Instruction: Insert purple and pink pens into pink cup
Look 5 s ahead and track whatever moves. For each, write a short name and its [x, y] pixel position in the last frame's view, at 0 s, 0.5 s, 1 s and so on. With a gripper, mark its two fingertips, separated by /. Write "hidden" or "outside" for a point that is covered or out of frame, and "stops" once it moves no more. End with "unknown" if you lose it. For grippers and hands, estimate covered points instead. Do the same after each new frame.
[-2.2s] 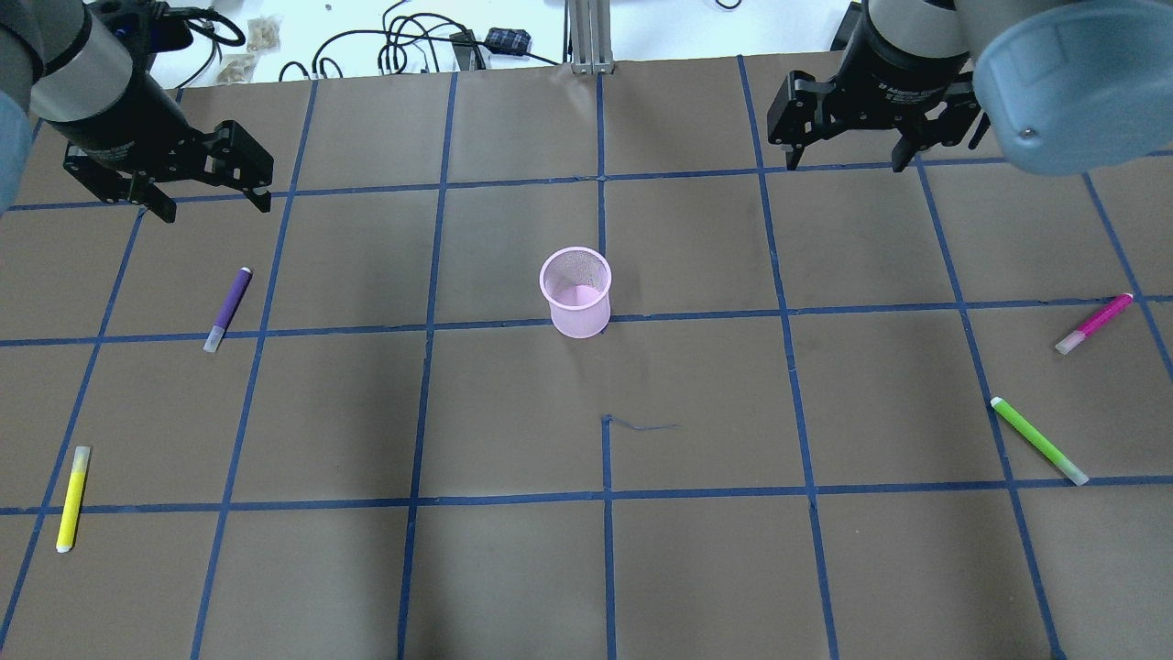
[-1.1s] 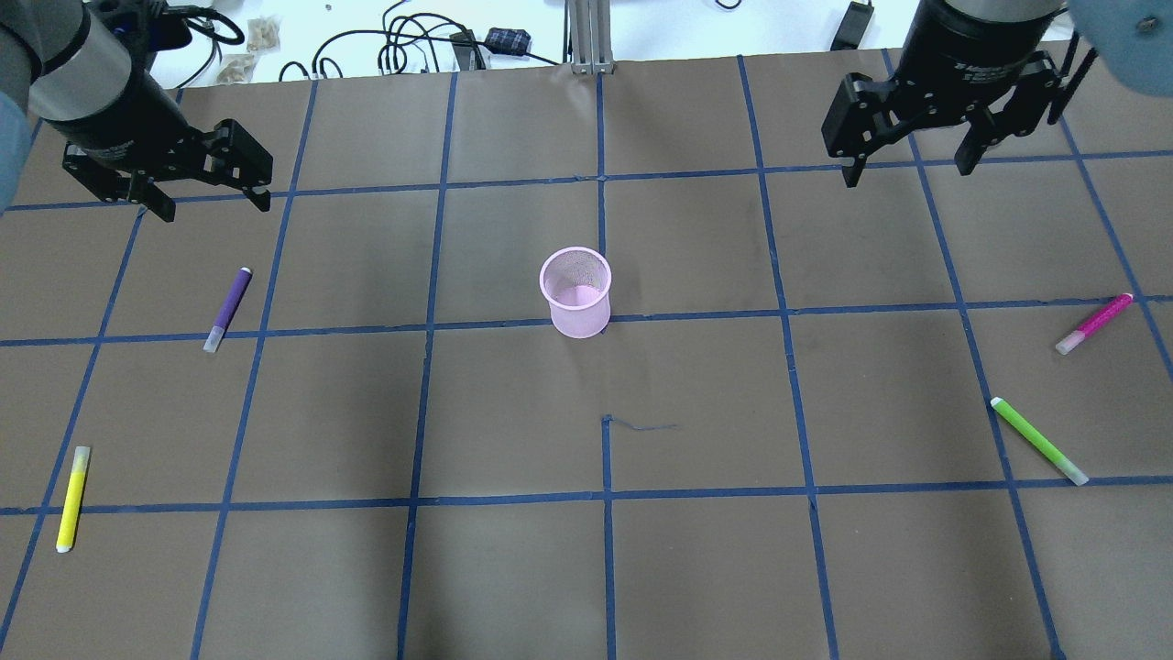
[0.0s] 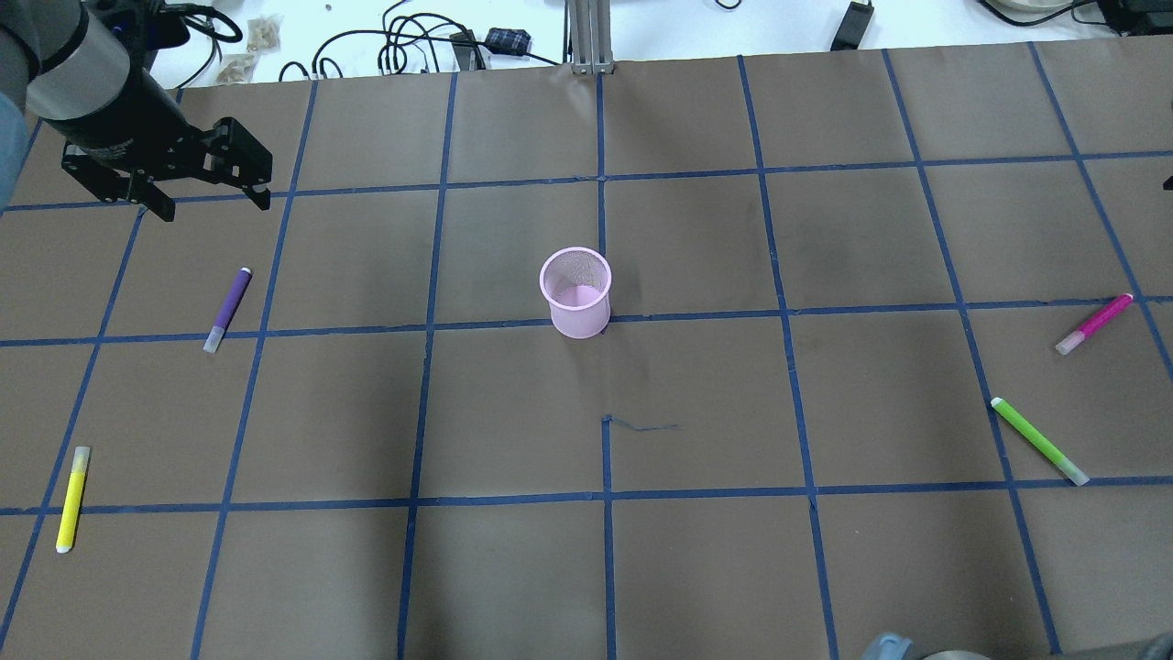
pink pen: [1094, 323] [1094, 323] [1094, 323] [1094, 323] [1096, 323] [1096, 308] [1087, 260] [1081, 233] hidden hidden hidden
robot's left gripper: [178, 214]/[265, 202] [180, 215]/[267, 202] [180, 216]/[267, 203] [191, 214]/[279, 202] [228, 204]/[320, 195] [256, 204]/[350, 196] [211, 210]/[300, 206] [168, 232]/[240, 244] [189, 254]/[247, 274] [198, 263]/[252, 282] [209, 276]/[260, 290]
robot's right gripper: outside/[1171, 188] [1169, 295]/[1132, 232] [1133, 324]/[1089, 275] [1120, 338]/[1083, 298] [1111, 340]/[1081, 308] [1099, 329]/[1090, 319] [1116, 295]/[1107, 285] [1014, 214]/[1006, 202] [814, 204]/[808, 191] [673, 215]/[671, 201] [627, 248]/[623, 235]

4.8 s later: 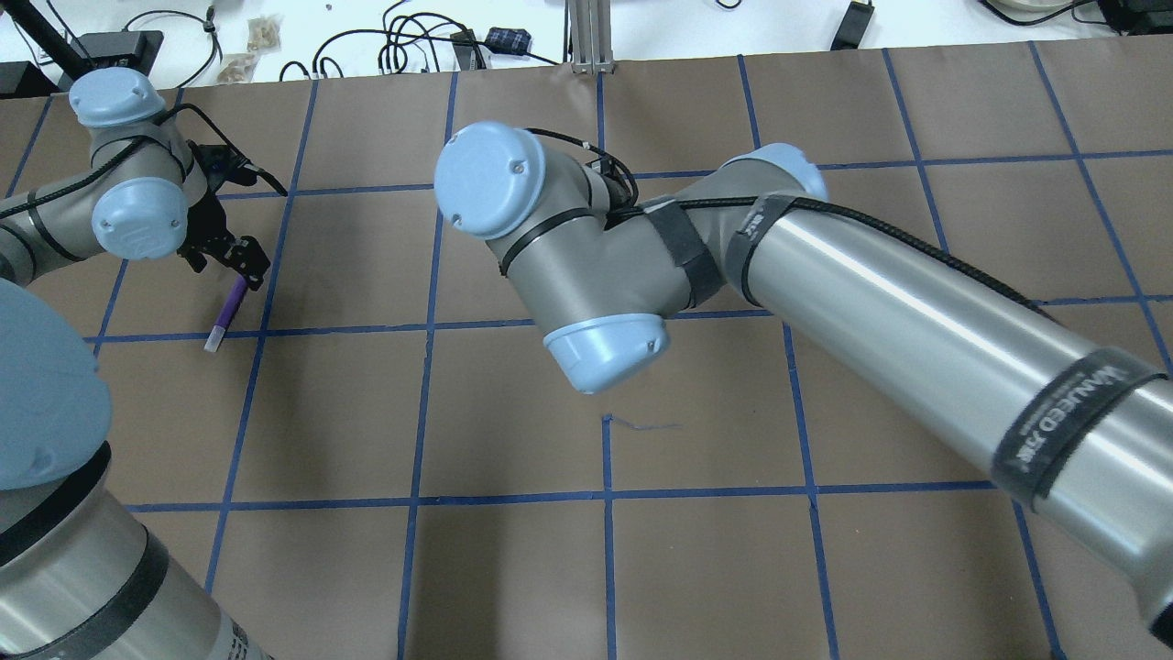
purple pen: [227, 310] [228, 309] [229, 307] [229, 306] [232, 276] [323, 217] [427, 178] [518, 214] [541, 228] [550, 235] [547, 237]
robot's left gripper: [203, 269]/[257, 286] [217, 284]/[255, 293] [229, 290]/[250, 295] [237, 286]/[247, 287] [237, 248]/[249, 249] [321, 183]/[332, 181] [419, 141]/[431, 138] [504, 182]/[517, 178] [527, 202]/[539, 197] [534, 210]/[546, 205] [531, 216]/[543, 211]
robot's right gripper: [640, 239]/[637, 226] [608, 265]/[604, 252] [602, 279]/[594, 256] [615, 278]/[592, 212] [692, 213]/[681, 136] [789, 174]/[804, 96] [807, 175]/[870, 116] [758, 167]/[848, 140] [751, 173]/[846, 162] stops

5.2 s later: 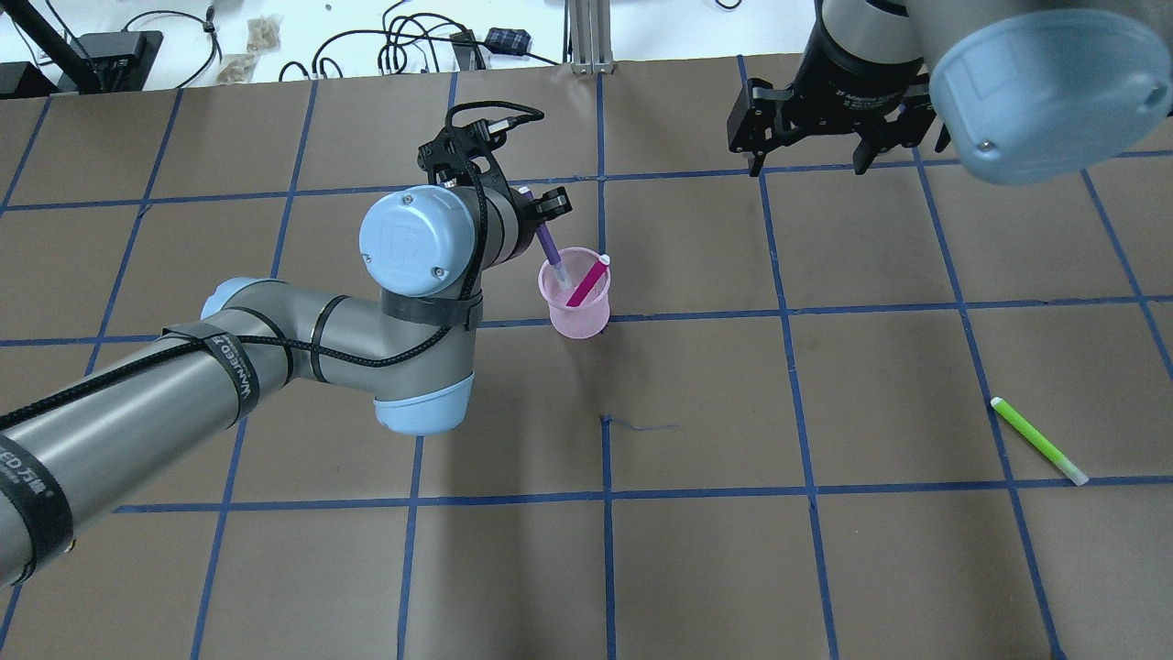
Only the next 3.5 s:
purple pen: [546, 238] [556, 245] [561, 252] [563, 266] [565, 277] stops
robot's left gripper: [532, 216]/[544, 212] [542, 222]/[554, 217] [545, 227]/[558, 222] [520, 232]/[576, 210] [470, 215]/[532, 188] [351, 213]/[424, 198] [252, 217]/[340, 218] [252, 185]/[343, 189]

